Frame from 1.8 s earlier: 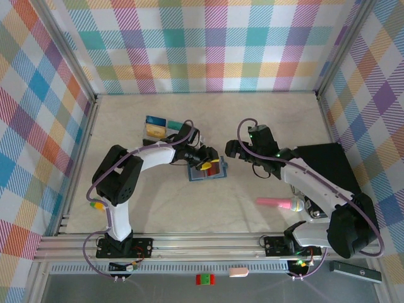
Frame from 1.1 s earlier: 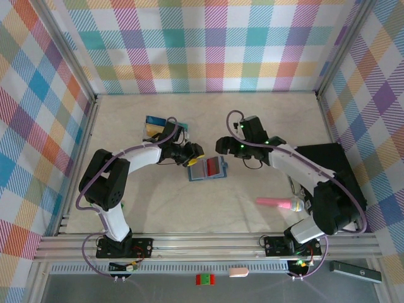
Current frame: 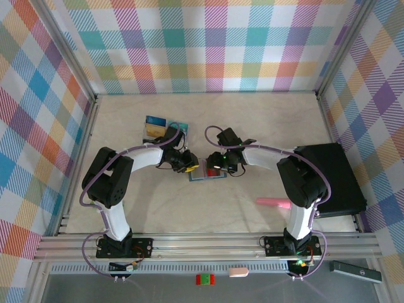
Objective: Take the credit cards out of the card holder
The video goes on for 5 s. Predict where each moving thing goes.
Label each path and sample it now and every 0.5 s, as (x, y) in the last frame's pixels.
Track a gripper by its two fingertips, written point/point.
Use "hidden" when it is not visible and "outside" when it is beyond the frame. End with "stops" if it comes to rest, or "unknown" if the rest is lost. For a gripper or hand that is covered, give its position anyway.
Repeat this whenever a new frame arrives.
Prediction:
red credit card: (213, 167) (213, 167) (213, 167) (213, 167) (213, 167) (213, 167) (213, 167) (213, 167) (210, 167) (207, 168) (205, 168)
robot's left gripper: (194, 168)/(198, 166) (202, 166)/(205, 165) (205, 166)/(208, 164) (205, 167)/(207, 166) (205, 169)/(208, 168) (205, 169)/(208, 168) (205, 169)/(208, 168) (206, 170)/(208, 169) (206, 169)/(206, 169) (203, 169)/(204, 169) (202, 169)/(202, 169)

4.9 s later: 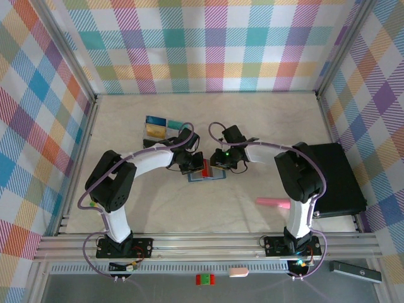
red credit card: (205, 168) (205, 169) (204, 169) (199, 167) (184, 160) (167, 155) (170, 154) (174, 153) stops
robot's left gripper: (202, 169)/(202, 169) (202, 169)/(205, 168) (204, 169)/(206, 168) (201, 168)/(201, 168) (179, 156)/(179, 156) (162, 154)/(162, 154) (168, 149)/(168, 149) (170, 151)/(170, 151) (175, 148)/(175, 148) stops
robot's right gripper: (212, 165)/(215, 166) (212, 166)/(215, 167) (212, 166)/(214, 167) (213, 166)/(215, 167) (211, 157)/(218, 159) (214, 142)/(231, 145) (220, 138)/(241, 139) (227, 135)/(248, 135) (231, 133)/(251, 135) stops

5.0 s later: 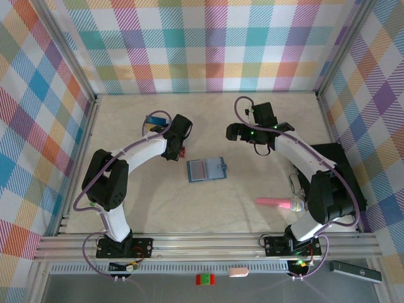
robot's left gripper: (174, 149)/(174, 149) (175, 149)/(175, 149) (176, 145)/(177, 143) (171, 145)/(176, 138) (145, 148)/(157, 134) (134, 155)/(151, 140) (132, 163)/(149, 148) (137, 163)/(153, 148) (152, 162)/(164, 152) (186, 167)/(191, 164) (192, 171)/(194, 169)
robot's right gripper: (230, 133)/(250, 136) (231, 132)/(250, 135) (230, 132)/(249, 135) (230, 133)/(249, 135) (213, 146)/(229, 146) (195, 170)/(206, 167) (196, 172)/(207, 169) (199, 173)/(207, 171) (202, 172)/(207, 172) stops

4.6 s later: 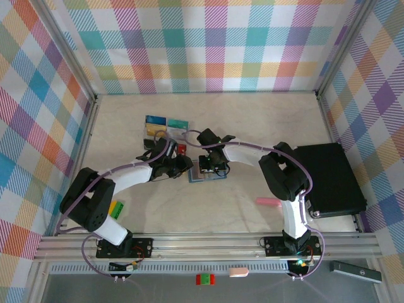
robot's left gripper: (188, 168)/(192, 165) (191, 173)/(193, 171) (189, 175)/(191, 174) (192, 173)/(194, 172) (176, 167)/(178, 164) (165, 168)/(167, 164) stops
robot's right gripper: (204, 172)/(207, 172) (204, 171)/(208, 171) (211, 167)/(217, 167) (223, 156)/(229, 157) (203, 164)/(210, 163) (193, 178)/(200, 174) (195, 177)/(200, 175) (199, 174)/(200, 174) (211, 167)/(216, 166) (218, 160)/(225, 160) (199, 170)/(206, 168)

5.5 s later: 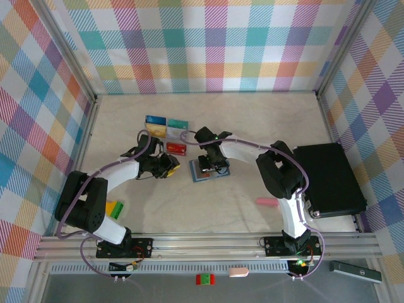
red credit card: (203, 169) (209, 166) (208, 167) (207, 168) (207, 168) stops
robot's left gripper: (175, 170)/(179, 166) (190, 170)/(193, 168) (197, 173)/(200, 171) (196, 174)/(199, 172) (197, 174)/(200, 172) (195, 175)/(195, 175) (197, 171)/(202, 169) (210, 164)/(215, 160) (201, 164)/(206, 160) (201, 169)/(205, 165) (202, 169)/(204, 167)
robot's right gripper: (205, 172)/(210, 171) (207, 171)/(210, 171) (207, 171)/(210, 171) (207, 171)/(209, 171) (207, 171)/(209, 171) (207, 171)/(212, 172) (212, 163)/(218, 164) (221, 157)/(227, 158) (216, 157)/(221, 157) (215, 163)/(219, 164) (213, 167)/(217, 167)

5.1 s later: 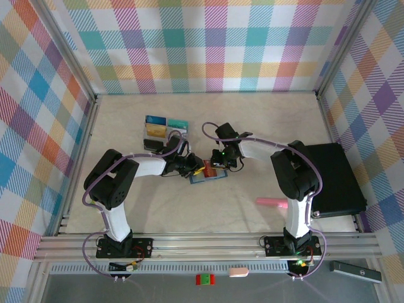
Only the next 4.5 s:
red credit card: (210, 169) (210, 169) (201, 169) (187, 160) (188, 150) (188, 140) (189, 137) (197, 140) (193, 138) (180, 144)
robot's left gripper: (202, 169)/(204, 167) (204, 168)/(204, 168) (196, 168)/(196, 168) (183, 159)/(183, 159) (181, 140)/(181, 140) (182, 135)/(182, 135) (182, 135)/(182, 135) (157, 148)/(167, 137) (132, 155)/(148, 140) (126, 158)/(143, 144)
robot's right gripper: (213, 167)/(217, 167) (213, 167)/(217, 167) (214, 167)/(217, 167) (209, 156)/(217, 157) (195, 144)/(202, 149) (194, 136)/(197, 139) (195, 139)/(196, 139) (205, 145)/(205, 145) (202, 136)/(202, 136) (184, 143)/(184, 143)

